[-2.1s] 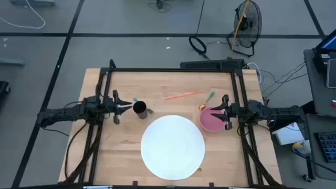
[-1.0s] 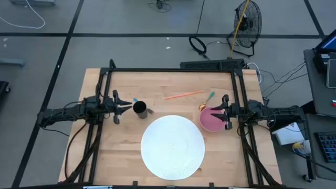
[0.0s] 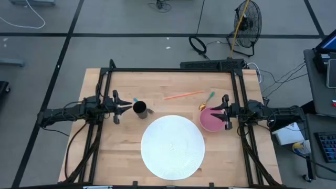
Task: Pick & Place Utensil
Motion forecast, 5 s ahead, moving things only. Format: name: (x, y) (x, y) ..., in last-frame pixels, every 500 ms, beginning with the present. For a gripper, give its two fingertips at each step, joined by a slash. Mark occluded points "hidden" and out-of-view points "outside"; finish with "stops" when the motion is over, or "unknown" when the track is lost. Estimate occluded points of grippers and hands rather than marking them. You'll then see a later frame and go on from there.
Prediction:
robot's left gripper: (132, 104)/(132, 107) (132, 104)/(132, 107) (132, 104)/(132, 107) (132, 104)/(132, 107) (132, 104)/(132, 107) (132, 104)/(132, 107) (132, 103)/(132, 106) (131, 102)/(131, 105) (129, 104)/(128, 106) (125, 99)/(124, 102) (138, 96)/(137, 100)
robot's right gripper: (210, 115)/(210, 111) (210, 115)/(210, 111) (210, 115)/(210, 111) (210, 115)/(210, 111) (210, 115)/(210, 111) (210, 115)/(210, 110) (213, 112)/(212, 108) (214, 109)/(213, 106) (215, 109)/(214, 105) (222, 113)/(220, 109) (229, 110)/(228, 105)

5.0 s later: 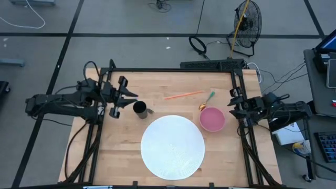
pink bowl: (213, 120) (213, 120) (213, 120) (212, 120) (212, 120) (212, 120) (213, 121) (213, 122) (214, 123) (212, 123) (206, 126)
robot's left gripper: (138, 96)/(137, 100) (143, 103)/(142, 106) (145, 120)/(145, 124) (147, 129)/(146, 132) stops
robot's right gripper: (230, 110)/(228, 105) (206, 112)/(204, 108) (204, 119)/(203, 114) (210, 108)/(211, 104) (220, 105)/(222, 102) (219, 109)/(223, 105) (220, 114)/(224, 110) (220, 114)/(223, 112) (222, 114)/(222, 114) (220, 115)/(221, 115) (211, 115)/(211, 114)

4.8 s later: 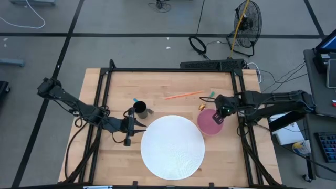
pink bowl: (211, 122) (200, 132) (195, 152) (188, 150) (181, 147) (177, 143) stops
robot's left gripper: (147, 127)/(146, 130) (147, 127)/(147, 130) (147, 127)/(147, 130) (147, 127)/(147, 130) (147, 127)/(146, 131) (145, 129)/(145, 133) (145, 129)/(145, 133) (148, 133)/(147, 136) (162, 136)/(162, 139) (164, 132)/(165, 135) (164, 134)/(166, 136)
robot's right gripper: (216, 113)/(216, 113) (203, 121)/(203, 121) (197, 139)/(197, 138) (191, 137)/(191, 137) (179, 135)/(179, 135) (179, 131)/(179, 131) (178, 130)/(179, 127) (181, 123)/(182, 118) (198, 118)/(200, 112) (209, 122)/(209, 117) (212, 128)/(212, 123)

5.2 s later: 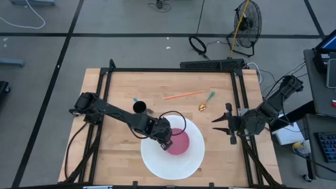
robot's left gripper: (164, 135)/(166, 137) (164, 137)/(165, 140) (163, 136)/(164, 139) (164, 134)/(165, 137) (165, 126)/(166, 129) (179, 137)/(178, 141) (181, 117)/(181, 130) (159, 119)/(166, 125) (163, 129)/(169, 134) (163, 132)/(168, 137) (163, 133)/(168, 138)

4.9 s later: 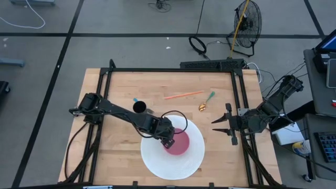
pink bowl: (176, 141) (176, 141) (176, 141) (172, 147) (172, 147) (164, 150) (159, 149) stops
robot's left gripper: (163, 133)/(168, 138) (163, 136)/(168, 142) (164, 135)/(167, 139) (166, 137)/(166, 137) (165, 137)/(166, 137) (157, 138)/(158, 139) (151, 137)/(151, 138) (152, 134)/(153, 136) (152, 131)/(155, 136) (153, 118)/(157, 125) (137, 103)/(142, 108)

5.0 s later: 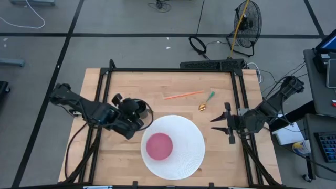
robot's left gripper: (137, 103)/(142, 108) (143, 89)/(148, 94) (154, 81)/(158, 85) (127, 78)/(131, 82) (125, 94)/(129, 97) (130, 97)/(134, 101) (132, 95)/(133, 100) (137, 99)/(137, 104) (137, 101)/(136, 106) (141, 98)/(141, 103) (140, 98)/(140, 103)

